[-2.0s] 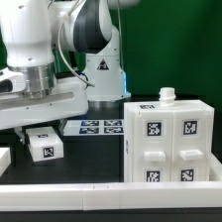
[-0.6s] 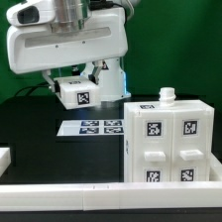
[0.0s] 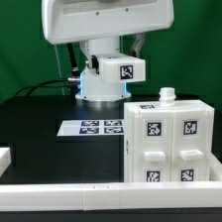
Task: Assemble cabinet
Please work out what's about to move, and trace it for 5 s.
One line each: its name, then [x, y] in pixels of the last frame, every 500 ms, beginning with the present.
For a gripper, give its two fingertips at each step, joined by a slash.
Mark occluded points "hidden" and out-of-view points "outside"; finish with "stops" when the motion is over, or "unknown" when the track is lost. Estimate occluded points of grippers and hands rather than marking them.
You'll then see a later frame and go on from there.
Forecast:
white cabinet top block: [119, 68] [128, 65] [155, 70] [177, 75] [174, 81] [171, 88] [172, 89] [174, 91] [175, 91] [174, 91] [172, 92]
white cabinet body with two doors: [168, 147] [168, 147] [168, 147] [168, 147] [168, 147] [169, 147] [170, 147] [171, 147] [172, 147] [172, 147] [174, 147]
gripper: [96, 67]/[128, 62] [105, 64]/[137, 59] [145, 66]/[179, 59] [155, 75]/[188, 68] [148, 80]/[182, 73] [149, 88]/[182, 80] [152, 91]/[185, 83] [152, 91]/[185, 83] [152, 90]/[186, 84] [151, 88]/[190, 85] [158, 86]/[195, 87]

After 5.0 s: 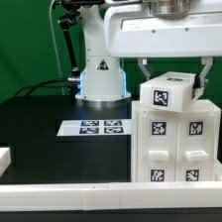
gripper: [158, 86]/[195, 87] [164, 84]/[194, 89] [168, 83]/[191, 90] [163, 81]/[200, 90] [159, 74]/[204, 78] [160, 70]/[207, 72] [157, 72]/[215, 66] [158, 75]/[211, 65] [170, 78]/[201, 66] [176, 79]/[189, 67] [192, 81]/[173, 71]

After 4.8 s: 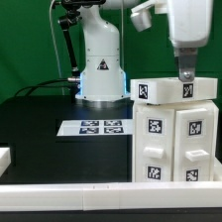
gripper: [187, 79]/[180, 69] [193, 83]/[164, 74] [190, 88]/[154, 78] [181, 91]/[157, 83] [179, 92]/[156, 83] [172, 93]/[162, 84] [161, 92]/[174, 85] [156, 91]/[180, 86] [152, 90]/[187, 87] [156, 88]/[194, 89] [159, 87]/[196, 90]

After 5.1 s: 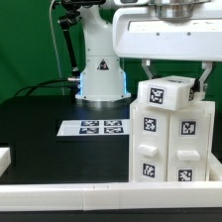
white cabinet top block: [171, 93] [174, 92] [177, 91] [179, 90] [175, 91] [171, 92] stops
gripper: [160, 87]/[195, 91] [166, 87]/[193, 91] [176, 86]/[192, 91] [182, 85]/[193, 92] [185, 73]/[201, 78] [183, 69]/[209, 70] [177, 70]/outside [172, 74]/outside [168, 74]/[218, 63] [170, 75]/[209, 64] [174, 77]/[185, 68]

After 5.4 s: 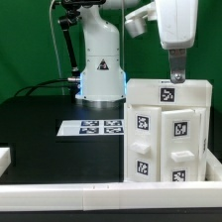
gripper: [178, 81]/[175, 74] [173, 88]/[162, 80] [164, 89]/[158, 82] [163, 89]/[158, 83] [158, 89]/[162, 83] [150, 89]/[171, 82] [149, 87]/[182, 82] [149, 85]/[187, 82] [154, 84]/[191, 84] [162, 84]/[191, 86] [169, 84]/[186, 88]

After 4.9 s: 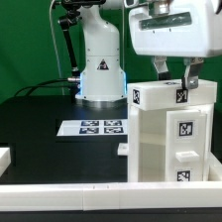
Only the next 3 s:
gripper: [167, 84]/[187, 87] [177, 82]/[183, 88] [184, 80]/[181, 87] [185, 77]/[181, 87] [186, 61]/[190, 65] [189, 63]/[194, 67] [189, 63]/[195, 67]

